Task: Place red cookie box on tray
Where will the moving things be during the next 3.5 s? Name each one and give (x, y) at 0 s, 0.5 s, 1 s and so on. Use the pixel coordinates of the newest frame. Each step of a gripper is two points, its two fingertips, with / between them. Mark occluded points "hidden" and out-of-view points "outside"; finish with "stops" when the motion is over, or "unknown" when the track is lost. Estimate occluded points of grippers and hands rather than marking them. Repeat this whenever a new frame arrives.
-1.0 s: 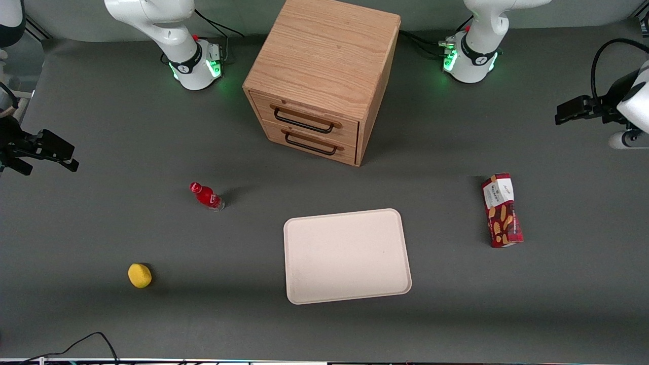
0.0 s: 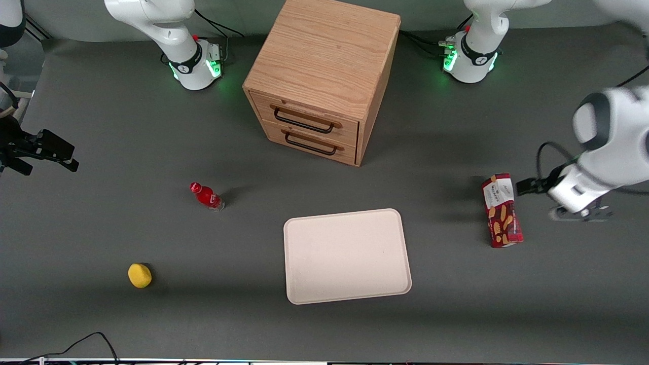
red cookie box: (502, 210) (502, 210) (509, 206) (545, 180) (490, 205) (423, 235) (401, 245) (401, 245)
right gripper: (517, 193)/(517, 184) (494, 212)/(494, 205) (503, 208)/(503, 201) (545, 187)/(545, 179) (487, 210)/(487, 202) (417, 239)/(416, 232) (420, 230)/(419, 222) (459, 202)/(458, 193)

